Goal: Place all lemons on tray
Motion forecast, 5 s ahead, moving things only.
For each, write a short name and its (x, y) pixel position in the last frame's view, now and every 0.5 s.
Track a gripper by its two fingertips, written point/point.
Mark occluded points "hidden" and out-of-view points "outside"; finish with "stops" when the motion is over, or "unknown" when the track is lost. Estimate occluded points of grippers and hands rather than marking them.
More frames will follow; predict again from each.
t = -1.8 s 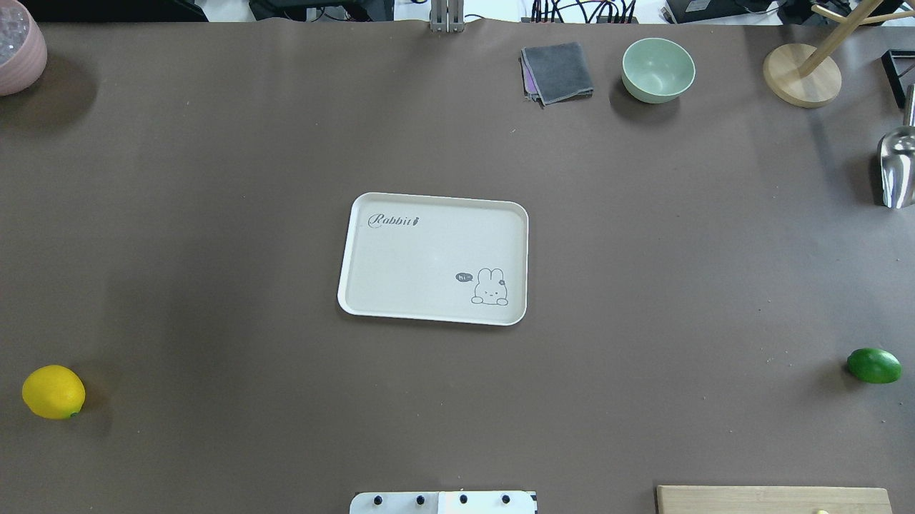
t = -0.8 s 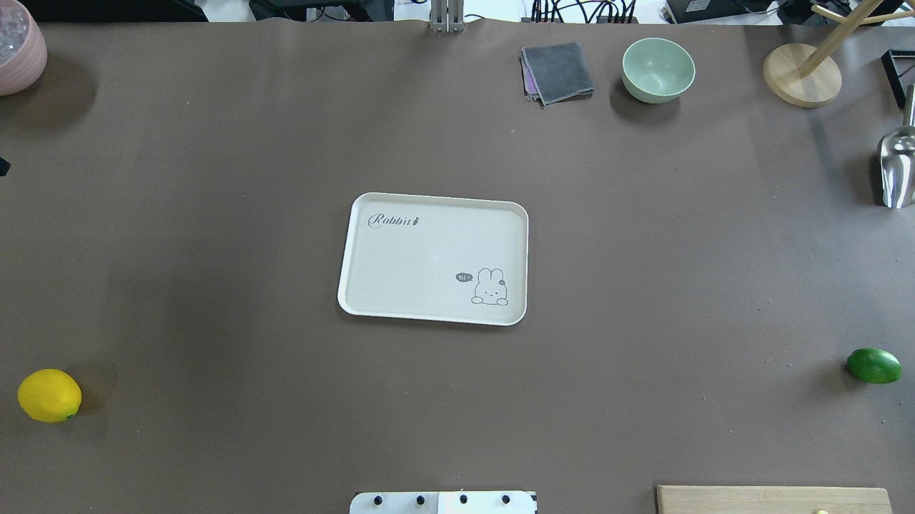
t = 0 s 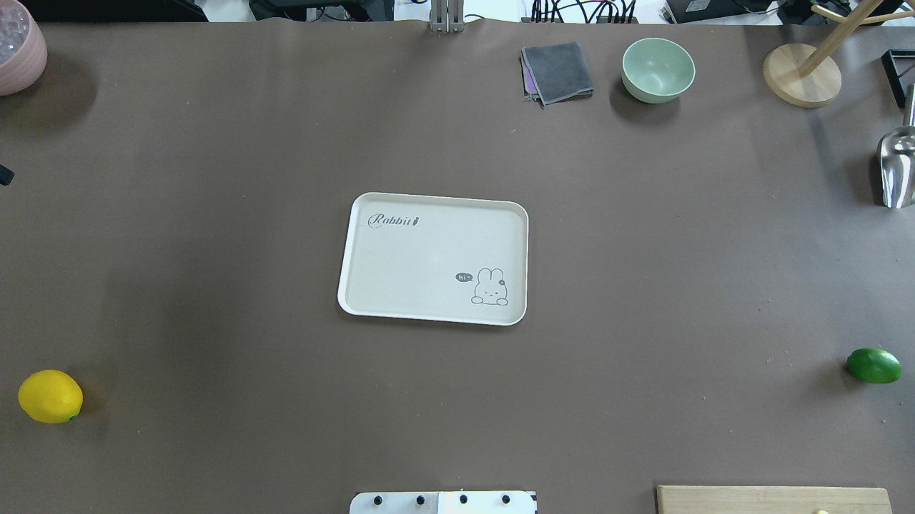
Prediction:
robot's left gripper: outside/(6, 181) outside outside outside/(5, 307) (13, 351)/(70, 336) (4, 389)/(58, 396) outside/(43, 404) (24, 355)/(56, 389) (29, 319)/(36, 370) (39, 315)/(36, 367) (49, 324)/(41, 377)
robot's right gripper: outside (908, 258)/outside (884, 252)/outside (883, 254)/outside stops

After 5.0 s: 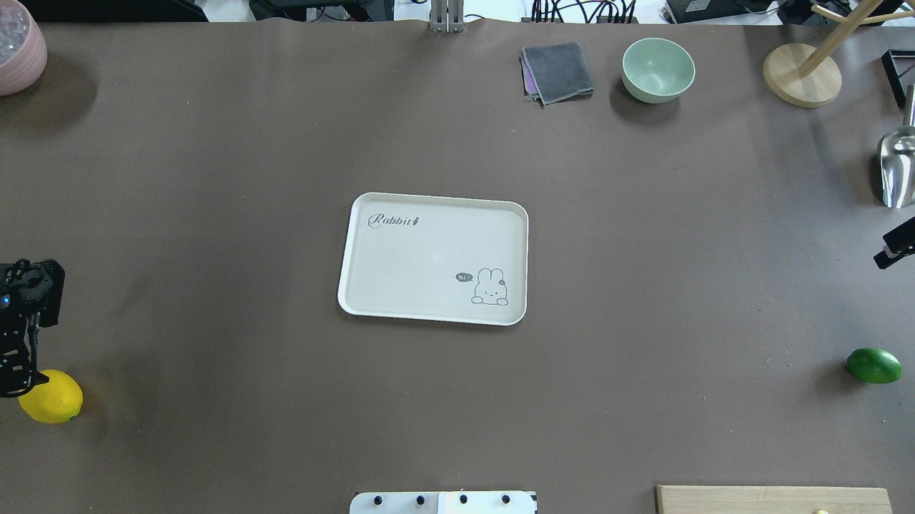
yellow lemon: (50, 395) (50, 395) (49, 395) (48, 395) (48, 397) (73, 403) (145, 360) (233, 307) (300, 267) (342, 248) (377, 252)
robot's left gripper: (50, 325)/(42, 378) (62, 343)/(49, 397) (57, 355)/(41, 409) (54, 362)/(37, 414) (52, 377)/(38, 420) (70, 395)/(55, 434) (136, 351)/(137, 380) (225, 302)/(245, 319) (289, 266)/(319, 273) (325, 249)/(360, 249) (361, 255)/(398, 252)

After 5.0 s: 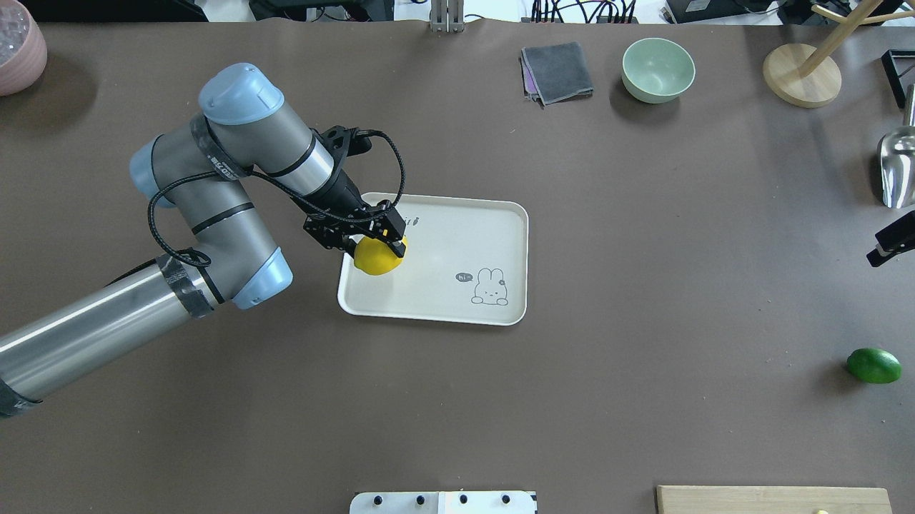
yellow lemon: (379, 253) (372, 274) (367, 273) (362, 268) (358, 265) (368, 272) stops
robot's left gripper: (362, 255)/(399, 252) (362, 255)/(407, 251) (342, 220)/(388, 212) (271, 149)/(316, 134) (144, 106)/(188, 98) outside/(36, 81) outside outside outside stops
robot's right gripper: (873, 257)/outside (873, 256)/outside (870, 253)/outside (869, 253)/outside (869, 253)/outside (866, 252)/outside (817, 221)/(872, 225) (779, 242)/(835, 241) (829, 307)/(884, 293) (880, 352)/outside (892, 365)/(908, 316)

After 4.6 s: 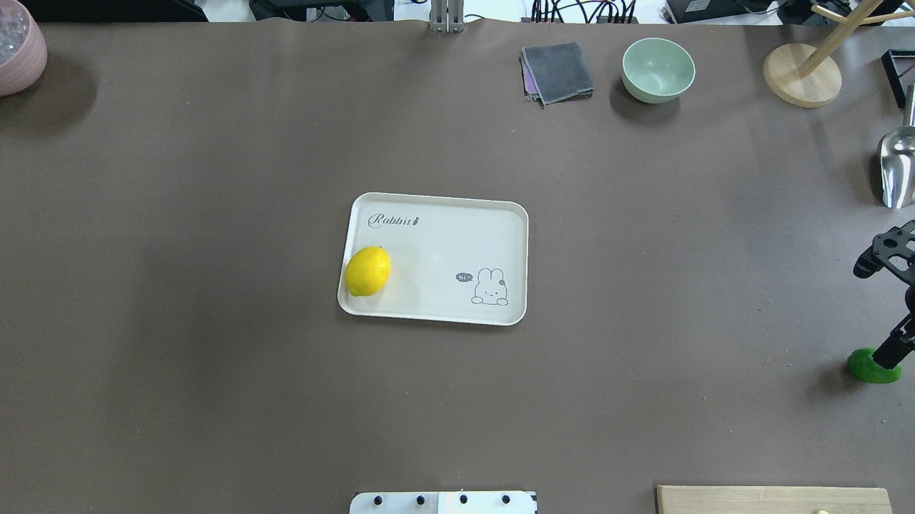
robot's right gripper: (884, 358)/outside (894, 367)/(906, 316) (895, 369)/(896, 316) (897, 373)/(894, 320) (885, 376)/(881, 323) (889, 376)/(883, 324) (888, 379)/(881, 327) (887, 385)/(880, 334) (881, 380)/(877, 348) (855, 363)/(854, 332) (793, 326)/(801, 297)

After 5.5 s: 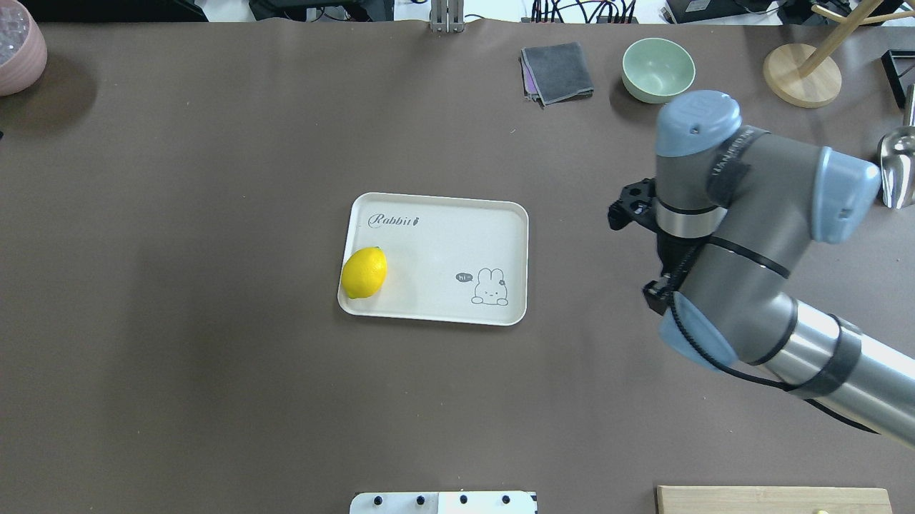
robot's right gripper: (677, 316)/(698, 294) (519, 297)/(548, 286) (452, 285)/(487, 280) (452, 255)/(506, 251) (556, 221)/(610, 217) (739, 197)/(789, 185) outside outside outside stops

